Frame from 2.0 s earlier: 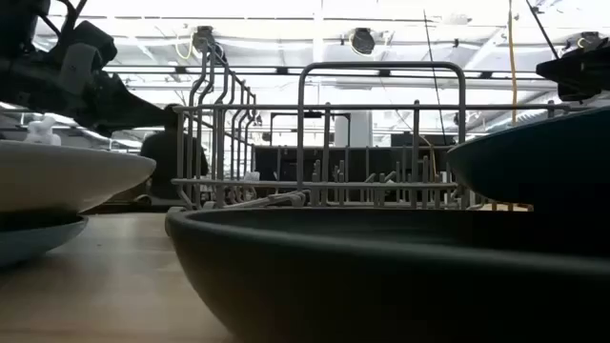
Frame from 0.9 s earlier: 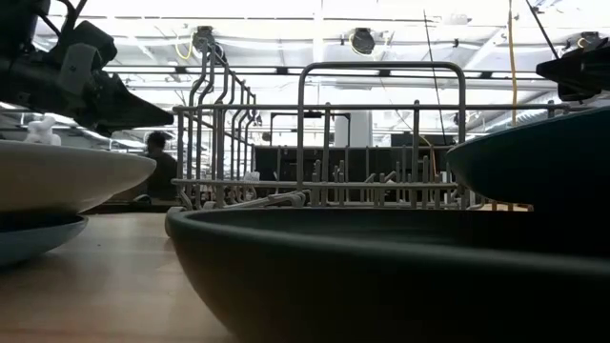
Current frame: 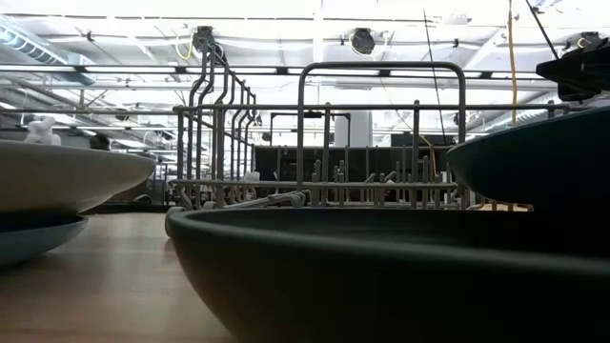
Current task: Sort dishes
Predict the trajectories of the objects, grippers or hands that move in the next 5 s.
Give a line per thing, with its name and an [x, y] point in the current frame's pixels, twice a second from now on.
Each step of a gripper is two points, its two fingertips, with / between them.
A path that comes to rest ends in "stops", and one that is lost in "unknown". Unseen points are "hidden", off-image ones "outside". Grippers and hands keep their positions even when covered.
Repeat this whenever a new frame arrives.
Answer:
white plate: [59, 173] [59, 173] [59, 173] [59, 173] [59, 173] [58, 135] [56, 118] [60, 118] [62, 157] [73, 143] [93, 94]
robot's left gripper: outside outside outside outside outside outside outside outside outside [14, 109]/[14, 109] [66, 10]/[66, 10]

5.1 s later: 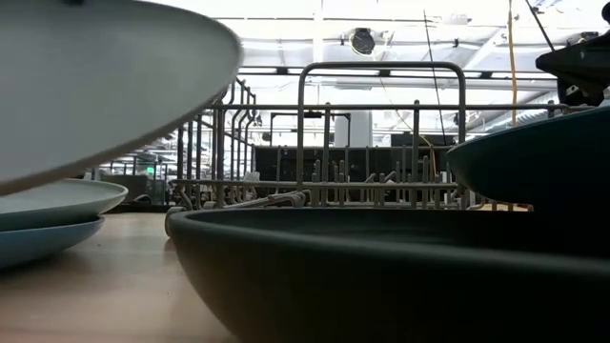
white plate: [97, 84] [112, 86] [124, 93] hidden hidden hidden hidden hidden hidden hidden hidden
robot's left gripper: [80, 2]/[80, 2] outside outside outside outside outside outside outside outside outside outside
robot's right gripper: [544, 65]/[543, 66] [544, 65]/[543, 66] [544, 65]/[543, 66] [547, 62]/[546, 63] [537, 45]/[537, 45] [530, 30]/[530, 31] [528, 31]/[528, 31] [537, 17]/[536, 17] outside outside outside

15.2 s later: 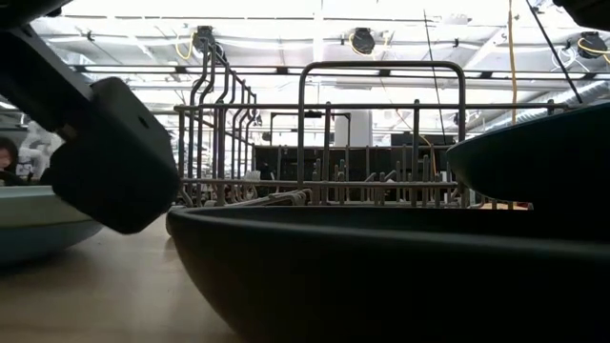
white plate: hidden hidden hidden hidden hidden hidden hidden hidden hidden [291, 17] [278, 14]

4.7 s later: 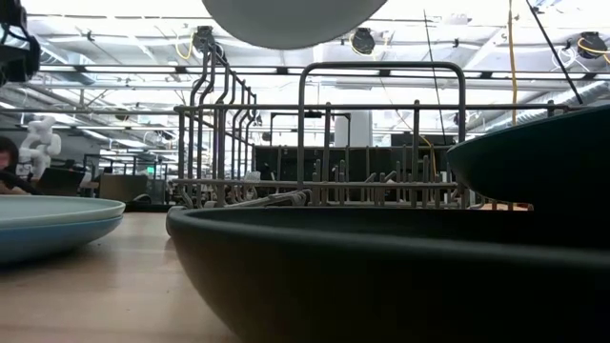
white plate: [291, 17] [269, 12] [267, 12] [375, 10] [420, 16] [439, 18] [462, 21] [481, 20] [495, 24] [505, 26] [497, 21]
robot's right gripper: outside outside outside outside outside outside outside outside [395, 9]/[395, 9] [396, 14]/[396, 14] [391, 14]/[391, 14]

